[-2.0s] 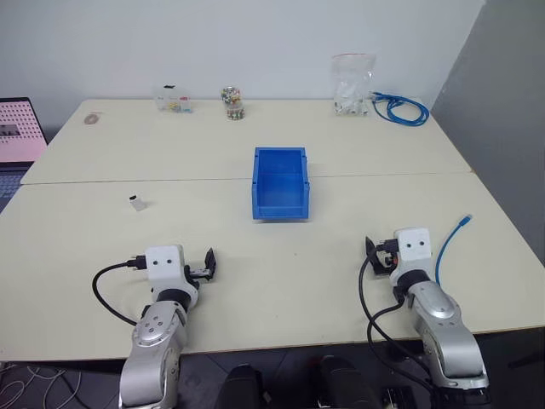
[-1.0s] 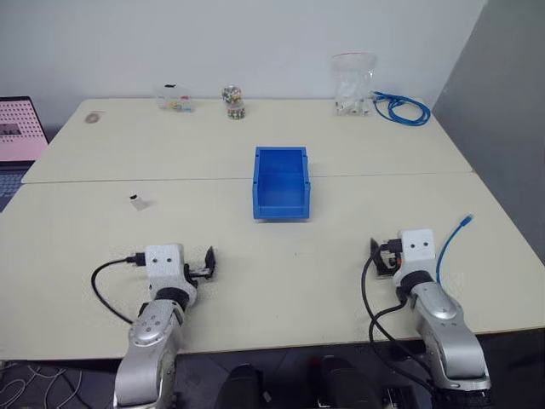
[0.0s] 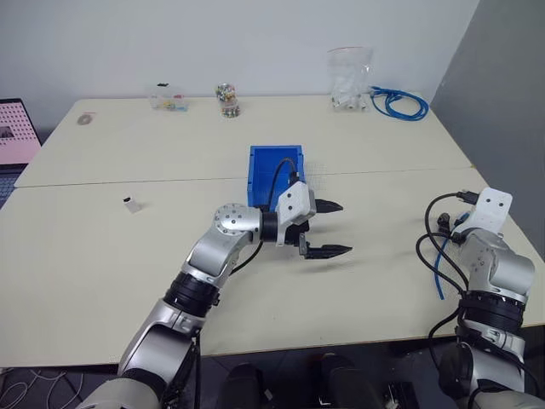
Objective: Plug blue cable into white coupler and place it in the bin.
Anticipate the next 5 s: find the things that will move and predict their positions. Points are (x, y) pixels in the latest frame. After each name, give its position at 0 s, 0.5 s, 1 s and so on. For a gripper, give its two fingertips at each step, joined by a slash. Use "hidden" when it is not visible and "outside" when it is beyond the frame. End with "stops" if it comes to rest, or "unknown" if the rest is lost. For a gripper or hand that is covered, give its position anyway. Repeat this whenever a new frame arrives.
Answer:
short blue network cable: (440, 251) (440, 251) (446, 251) (397, 252) (337, 254) (288, 256) (284, 256) (282, 256) (303, 243) (358, 209) (352, 214)
left gripper: (343, 208)/(353, 248) (338, 213)/(346, 254) (341, 215)/(348, 256) (295, 241)/(313, 274) (239, 273)/(268, 297) (193, 278)/(229, 300) (232, 242)/(240, 273) (231, 246)/(229, 266) (250, 254)/(250, 261) (313, 256)/(315, 260) (313, 262)/(316, 266)
right gripper: (444, 214)/(481, 230) (446, 221)/(477, 238) (450, 223)/(457, 226) (396, 236)/(401, 230) (327, 252)/(332, 235) (282, 260)/(289, 231) (315, 271)/(329, 242) (327, 266)/(345, 239) (323, 266)/(337, 243) (310, 279)/(314, 263) (306, 248)/(307, 244)

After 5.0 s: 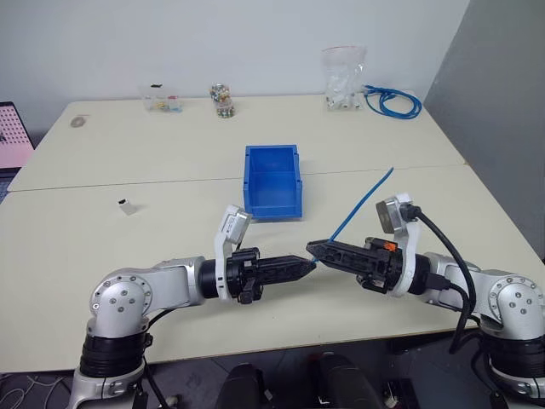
short blue network cable: (352, 214) (353, 210) (351, 203) (347, 195) (346, 191) (346, 190) (350, 190) (348, 186) (343, 179) (336, 188) (331, 197)
small white coupler: (127, 206) (127, 206) (127, 206) (130, 204) (132, 203) (130, 203) (125, 202) (192, 228) (307, 270) stops
left gripper: (313, 262)/(316, 266) (314, 259)/(318, 262) (277, 281)/(287, 300) (190, 235)/(223, 246) (145, 215)/(183, 216) (118, 201)/(155, 197) (117, 202)/(134, 199) (189, 226)/(198, 229) (310, 268)/(313, 279) stops
right gripper: (306, 248)/(307, 244) (307, 246)/(308, 244) (307, 233)/(309, 231) (304, 225)/(307, 223) (303, 222)/(306, 221) (304, 221)/(306, 219) (307, 221)/(309, 219) (305, 228)/(307, 224) (300, 239)/(302, 233) (300, 252)/(301, 245) (300, 264)/(300, 256)

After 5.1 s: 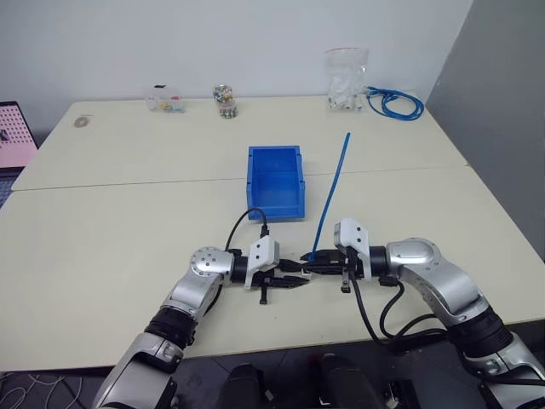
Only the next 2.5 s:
short blue network cable: (330, 199) (323, 204) (319, 207) (319, 192) (324, 126) (295, 150)
small white coupler: (306, 273) (304, 274) (303, 275) (299, 259) (284, 192) (269, 203)
left gripper: (307, 268)/(310, 281) (306, 269)/(308, 282) (304, 270)/(307, 283) (296, 262)/(302, 279) (261, 220)/(283, 250) (223, 204)/(261, 216)
right gripper: (301, 267)/(300, 258) (297, 269)/(296, 260) (295, 272)/(294, 263) (292, 253)/(292, 246) (284, 170)/(286, 166) (269, 163)/(272, 158)

